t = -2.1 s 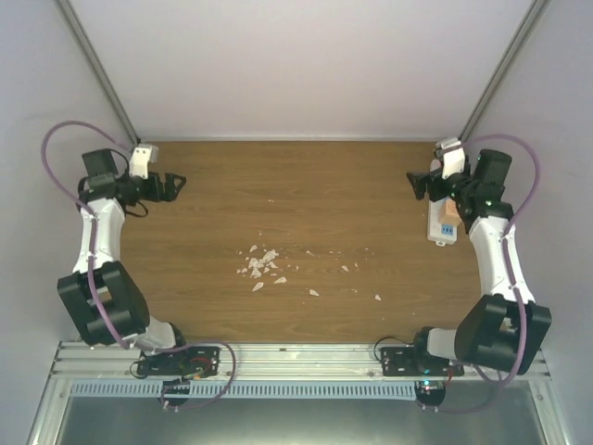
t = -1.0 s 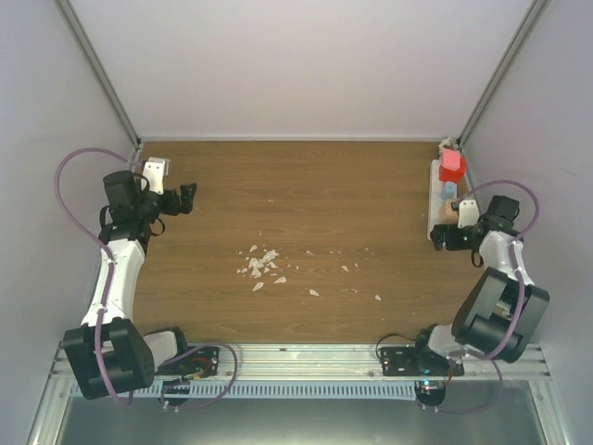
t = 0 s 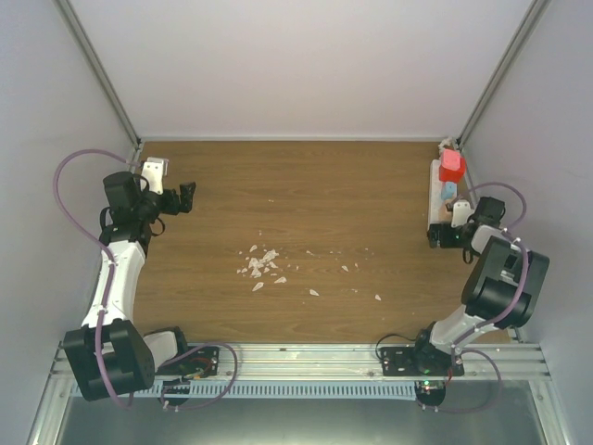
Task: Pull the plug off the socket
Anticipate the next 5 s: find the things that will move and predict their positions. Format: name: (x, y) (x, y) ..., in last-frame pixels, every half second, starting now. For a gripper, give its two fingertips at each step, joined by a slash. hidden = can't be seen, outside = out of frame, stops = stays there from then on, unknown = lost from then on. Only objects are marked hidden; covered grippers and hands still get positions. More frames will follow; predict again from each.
white power strip: (443, 201) (443, 201) (439, 199) (390, 194) (337, 208) (307, 241) (302, 273) (306, 288) (312, 290) stops
pink plug adapter: (450, 159) (450, 159) (446, 158) (385, 155) (321, 173) (281, 213) (269, 257) (272, 276) (277, 277) stops
red cube adapter: (451, 169) (451, 169) (447, 167) (388, 163) (325, 178) (285, 216) (272, 255) (274, 273) (279, 275) stops
robot's left gripper: (161, 180)/(194, 184) (161, 180)/(194, 184) (159, 180)/(193, 183) (161, 181)/(194, 184) (162, 184)/(195, 188) (185, 189)/(213, 204) (226, 219)/(238, 250) (252, 240)/(255, 276) (255, 243)/(255, 281) (260, 243)/(258, 282) (272, 257)/(266, 296)
robot's right gripper: (428, 234)/(459, 233) (426, 232)/(456, 231) (425, 231)/(453, 230) (391, 232)/(415, 222) (354, 244)/(371, 226) (336, 272)/(343, 247) (347, 299)/(344, 270) (355, 311)/(349, 281) (360, 307)/(357, 273) (366, 296)/(368, 262) (346, 258)/(355, 223)

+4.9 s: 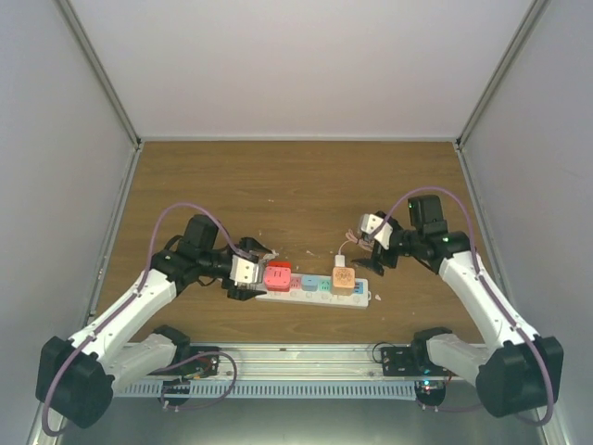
pink plug adapter: (277, 277) (277, 277) (277, 275) (277, 271) (277, 268) (279, 267) (279, 266) (279, 266) (281, 268) (286, 268) (289, 266)
robot's left gripper: (271, 253)/(265, 292) (274, 259)/(270, 296) (273, 261)/(272, 285) (277, 264)/(276, 275) (277, 265)/(277, 272) (279, 263)/(279, 270) (279, 263)/(279, 270) (279, 264)/(279, 270) (277, 262)/(277, 273) (278, 264)/(279, 278) (284, 265)/(284, 273)
robot's right gripper: (352, 261)/(361, 227) (331, 254)/(338, 221) (328, 253)/(335, 220) (324, 257)/(330, 223) (310, 274)/(310, 238) (310, 282)/(309, 247) (292, 291)/(290, 257) (281, 289)/(281, 261) (283, 287)/(282, 265) (289, 289)/(286, 267) (293, 285)/(290, 264)

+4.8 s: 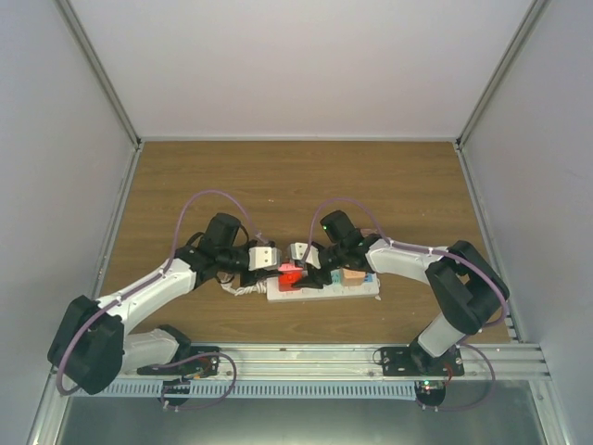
pink plug adapter: (289, 267) (288, 265) (289, 265) (289, 265) (288, 264) (284, 259) (279, 249) (278, 245) (277, 243) (276, 240) (268, 225)
robot's left gripper: (282, 265)/(282, 274) (285, 264)/(286, 273) (287, 264)/(287, 270) (285, 264)/(285, 270) (284, 264)/(284, 270) (281, 261)/(282, 267) (274, 244)/(275, 250) (274, 245)/(274, 251) (272, 241)/(273, 249) (271, 241)/(271, 247) (251, 215)/(252, 220)
robot's right gripper: (293, 285)/(290, 264) (292, 285)/(290, 264) (292, 285)/(290, 264) (291, 285)/(289, 264) (291, 285)/(289, 264) (292, 286)/(289, 257) (292, 263)/(289, 235) (287, 252)/(286, 241) (286, 249)/(286, 243) (287, 249)/(286, 243) (291, 246)/(291, 215)

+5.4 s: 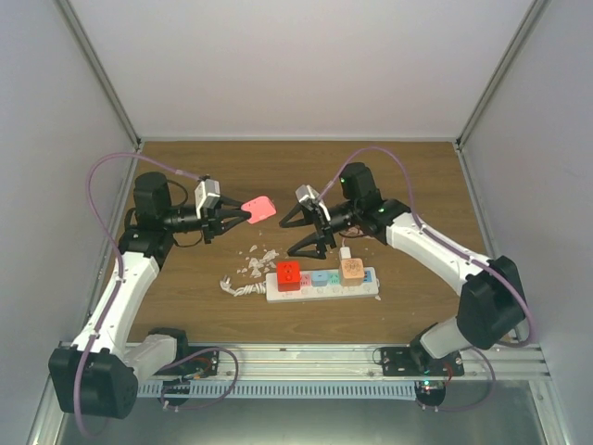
pink plug adapter: (258, 210) (262, 211) (264, 214) (266, 215) (271, 219) (270, 219) (267, 214) (239, 193) (204, 170) (176, 175) (176, 173)
robot's left gripper: (248, 208)/(249, 213) (252, 210)/(253, 215) (255, 213)/(256, 219) (256, 213)/(257, 219) (260, 216)/(260, 222) (260, 216)/(261, 221) (257, 213)/(259, 218) (239, 191)/(242, 194) (197, 166)/(201, 166) (170, 176)/(174, 175) (171, 175)/(174, 174)
robot's right gripper: (288, 253)/(280, 226) (286, 253)/(274, 228) (283, 247)/(271, 222) (284, 247)/(271, 222) (282, 246)/(268, 218) (281, 239)/(269, 209) (296, 218)/(291, 185) (309, 231)/(310, 195) (319, 234)/(325, 200) (320, 238)/(326, 203) (320, 243)/(325, 208)

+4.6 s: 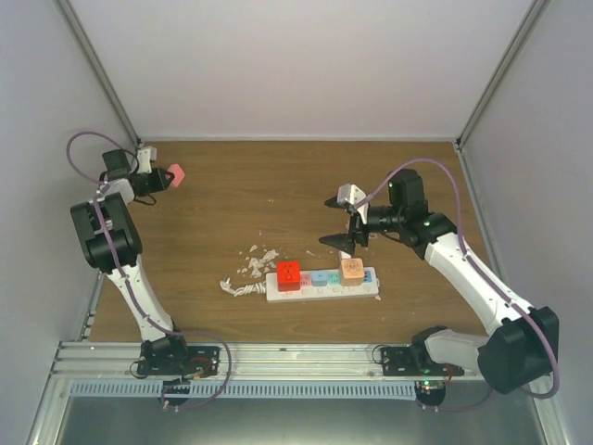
robot's left gripper: (169, 176)/(173, 176) (171, 174)/(175, 173) (166, 181)/(182, 176) (158, 170)/(181, 170) (201, 178)/(221, 193) (252, 213)/(262, 239) (278, 249)/(279, 280) (285, 255)/(285, 286) (285, 258)/(285, 286) (285, 262)/(285, 282) (281, 260)/(282, 280)
robot's right gripper: (320, 240)/(326, 204) (320, 244)/(325, 208) (320, 245)/(324, 209) (320, 246)/(324, 211) (320, 261)/(320, 227) (314, 281)/(312, 251) (316, 287)/(314, 264) (315, 284)/(314, 271) (313, 283)/(312, 274) (310, 281)/(309, 272) (307, 280)/(306, 271)

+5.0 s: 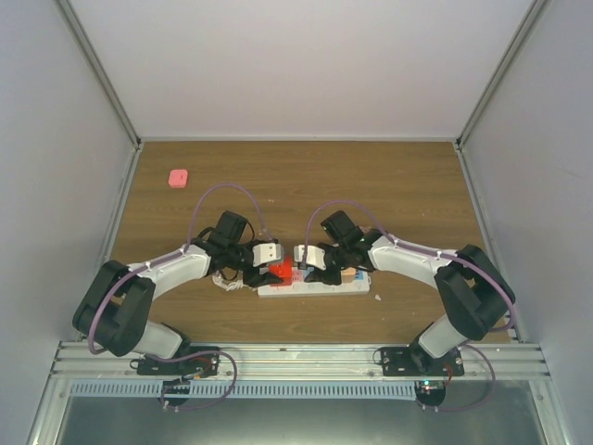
red cube adapter: (280, 271) (279, 264) (278, 260) (264, 242) (248, 223) (231, 204) (216, 184) (200, 174) (192, 177) hidden hidden
robot's left gripper: (281, 260)/(282, 280) (277, 258)/(279, 278) (280, 248)/(281, 270) (262, 231)/(266, 251) (246, 215)/(251, 234) (229, 195)/(236, 214) (209, 171)/(217, 191) (195, 161)/(198, 182) (199, 159)/(193, 178) (201, 156)/(191, 172) (205, 158)/(196, 174)
robot's right gripper: (306, 280)/(306, 271) (303, 278)/(303, 269) (303, 277)/(303, 268) (303, 280)/(303, 265) (305, 285)/(305, 261) (306, 269)/(308, 236) (320, 251)/(327, 217) stops

